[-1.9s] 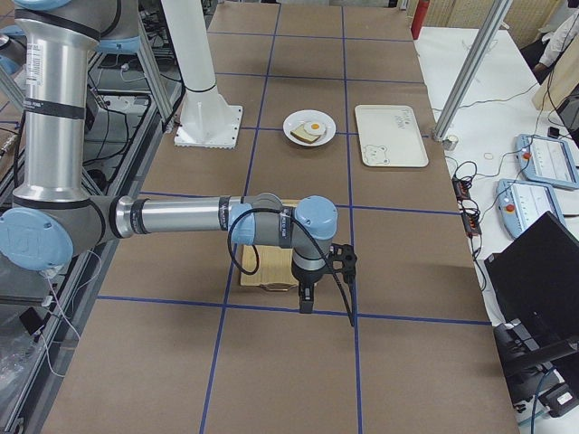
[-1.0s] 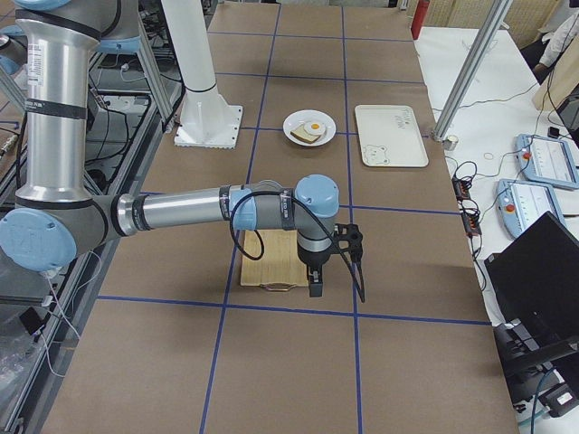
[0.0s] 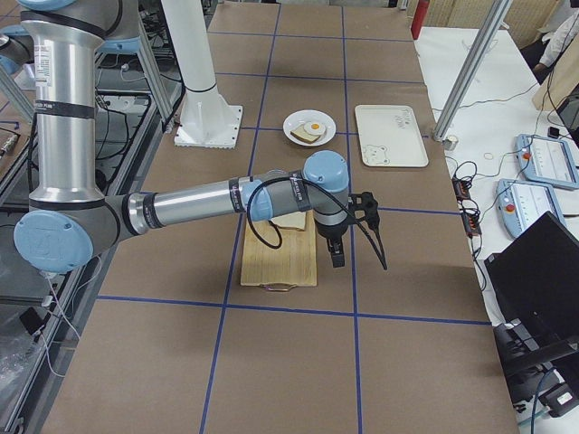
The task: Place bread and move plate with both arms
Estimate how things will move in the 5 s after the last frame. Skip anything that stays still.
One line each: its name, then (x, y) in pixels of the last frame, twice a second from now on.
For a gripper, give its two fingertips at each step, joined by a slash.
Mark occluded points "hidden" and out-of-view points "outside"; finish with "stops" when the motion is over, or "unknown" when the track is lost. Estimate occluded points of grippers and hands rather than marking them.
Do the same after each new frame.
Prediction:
robot's right gripper: (331, 232)/(337, 261) (321, 214)/(320, 242) (307, 208)/(304, 233) (300, 209)/(297, 229) (296, 215)/(294, 231) (293, 221)/(291, 235) (291, 225)/(290, 231) (290, 224)/(289, 227) (290, 221)/(290, 221) (292, 212)/(292, 213) (297, 200)/(297, 201)

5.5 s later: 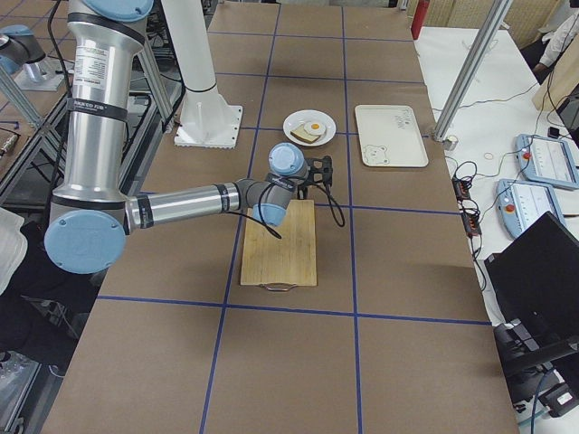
robot's left gripper: outside outside outside outside outside outside outside (340, 4)/(334, 7) (329, 33)/(327, 31) (315, 72)/(314, 70) (301, 96)/(302, 93)
robot's right gripper: (307, 184)/(307, 185) (325, 143)/(325, 143) (316, 111)/(316, 112) (313, 115)/(313, 116) (318, 122)/(318, 122) (322, 116)/(328, 127) (350, 131)/(355, 152) (376, 181)/(381, 202) (362, 244)/(373, 269) (325, 291)/(332, 322) (322, 292)/(328, 324)

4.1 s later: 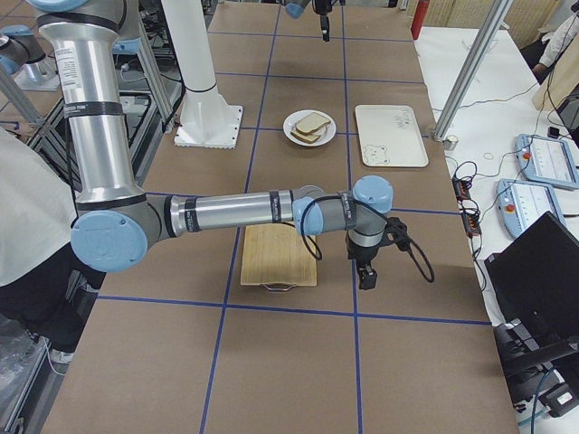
plain bread slice: (311, 123) (311, 123) (311, 123) (311, 123) (311, 123) (309, 126) (317, 125) (348, 123) (379, 120) (391, 119) (392, 120)
white round plate: (309, 128) (309, 128) (309, 128) (309, 128) (309, 128) (309, 129) (317, 128) (348, 126) (378, 124) (391, 124) (392, 124)
bread slice with fried egg: (308, 132) (308, 132) (308, 132) (308, 132) (308, 132) (307, 135) (314, 134) (346, 132) (378, 129) (391, 128) (393, 129)
robot's left gripper: (326, 41)/(324, 40) (310, 80)/(310, 78) (299, 102)/(300, 100) (296, 113)/(297, 112) (297, 115)/(297, 115) (297, 116)/(297, 115) (299, 111)/(300, 111) (322, 103)/(323, 102) (358, 109)/(359, 109) (371, 112)/(372, 112) (360, 108)/(365, 107)
robot's right gripper: (352, 260)/(362, 287) (323, 293)/(329, 324) (322, 291)/(328, 323) (324, 290)/(330, 322) (325, 289)/(332, 321) stops

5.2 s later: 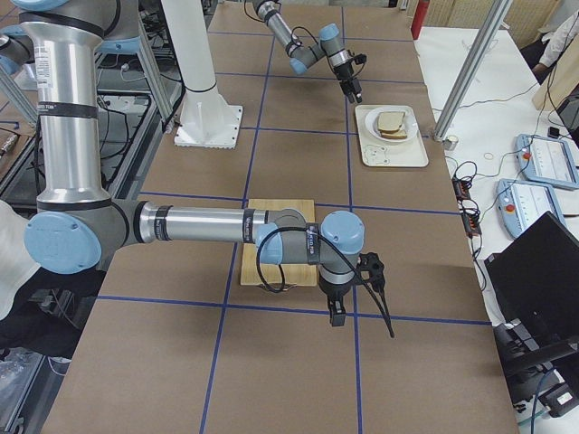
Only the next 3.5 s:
robot's left gripper: (352, 101)/(359, 101) (352, 68)/(351, 75) (358, 24)/(352, 35) outside/(337, 2) outside outside stops

